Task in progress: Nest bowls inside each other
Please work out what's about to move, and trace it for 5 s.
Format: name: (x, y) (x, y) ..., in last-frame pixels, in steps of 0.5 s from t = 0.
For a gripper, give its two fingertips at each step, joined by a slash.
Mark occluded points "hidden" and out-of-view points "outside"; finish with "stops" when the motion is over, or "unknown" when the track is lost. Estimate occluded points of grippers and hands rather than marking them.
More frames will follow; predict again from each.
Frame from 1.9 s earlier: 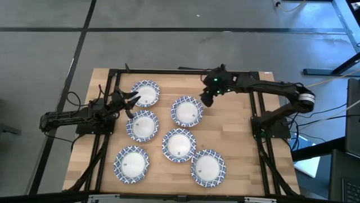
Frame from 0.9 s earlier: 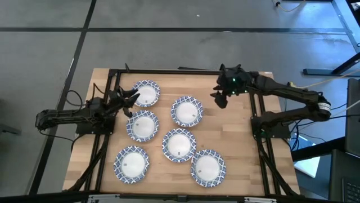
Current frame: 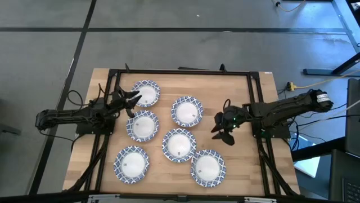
blue patterned paper bowl: (208, 168) (208, 168) (208, 168) (209, 168) (205, 166) (205, 166) (206, 164) (206, 161) (202, 149) (196, 132) (190, 115)
robot's right gripper: (213, 139)/(211, 133) (207, 149)/(205, 143) (206, 152)/(205, 146) (207, 156)/(208, 151) (207, 154)/(208, 147) (212, 154)/(213, 147) (213, 157)/(214, 154) (213, 154)/(213, 153) (210, 134)/(210, 134) (198, 104)/(198, 104) (199, 106)/(199, 105)

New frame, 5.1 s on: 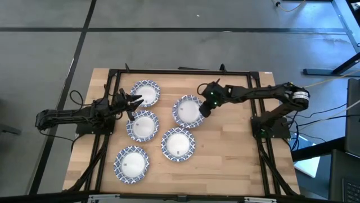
robot's left gripper: (142, 96)/(144, 100) (142, 95)/(143, 99) (142, 95)/(143, 99) (142, 96)/(144, 100) (142, 94)/(144, 98) (144, 87)/(146, 90) (143, 85)/(147, 92) (144, 87)/(148, 94) (150, 90)/(154, 97) (152, 96)/(157, 102) (152, 99)/(157, 105)
robot's right gripper: (200, 107)/(200, 107) (198, 103)/(199, 101) (197, 93)/(199, 89) (201, 86)/(203, 81) (213, 85)/(215, 81) (213, 86)/(215, 82) (213, 87)/(215, 83) stops

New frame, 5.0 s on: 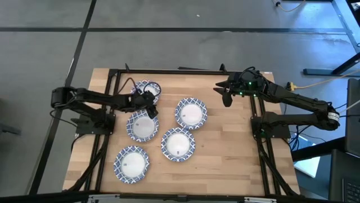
blue patterned paper bowl: (145, 94) (145, 94) (145, 93) (145, 93) (145, 93) (148, 93) (153, 93) (156, 91) (167, 86) (184, 95) (189, 102)
robot's left gripper: (152, 99)/(157, 105) (150, 97)/(155, 103) (151, 99)/(155, 103) (152, 100)/(154, 102) (153, 102)/(154, 102) (156, 104)/(156, 105) (159, 104)/(159, 104) (161, 97)/(161, 97) (169, 94)/(169, 94) (182, 107)/(182, 107) (193, 118)/(193, 118)

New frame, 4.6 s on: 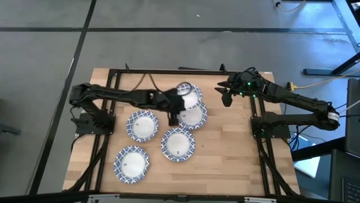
blue patterned paper bowl: (191, 113) (191, 112) (190, 110) (187, 106) stops
blue patterned paper bowl: (191, 114) (191, 113) (190, 110) (187, 107) stops
blue patterned paper bowl: (187, 97) (190, 104) (190, 107) (188, 105) stops
blue patterned paper bowl: (178, 144) (178, 144) (178, 144) (178, 144) (178, 144) (178, 144) (178, 144) (178, 145) (178, 146) (181, 140) (186, 128)
robot's left gripper: (186, 109)/(186, 109) (193, 119)/(193, 119) (190, 115)/(190, 115) (189, 115)/(189, 117) (189, 119)/(188, 124) (185, 126)/(184, 131) (184, 127)/(183, 132) (183, 129)/(182, 134) (183, 130)/(183, 133) (181, 130)/(181, 130) (184, 118)/(184, 118)

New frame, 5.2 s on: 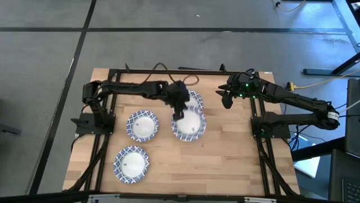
blue patterned paper bowl: (188, 123) (189, 114) (189, 106) stops
robot's left gripper: (187, 108)/(187, 108) (184, 89)/(184, 89) (183, 94)/(183, 94) (182, 93)/(182, 93) (181, 90)/(183, 93) (169, 87)/(171, 91) (155, 100)/(156, 105) (148, 110)/(149, 114) (148, 112)/(148, 116) (151, 110)/(151, 115) (154, 105)/(154, 109)

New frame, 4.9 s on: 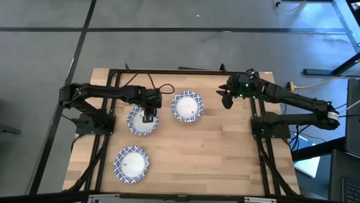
blue patterned paper bowl: (142, 120) (142, 120) (142, 120) (142, 119) (141, 118) (140, 117) (140, 115) stops
robot's left gripper: (155, 107)/(155, 111) (147, 103)/(147, 107) (142, 104)/(142, 109) (141, 106)/(141, 110) (141, 105)/(141, 109) (142, 104)/(143, 108) (145, 100)/(146, 104) (145, 99)/(145, 103) stops

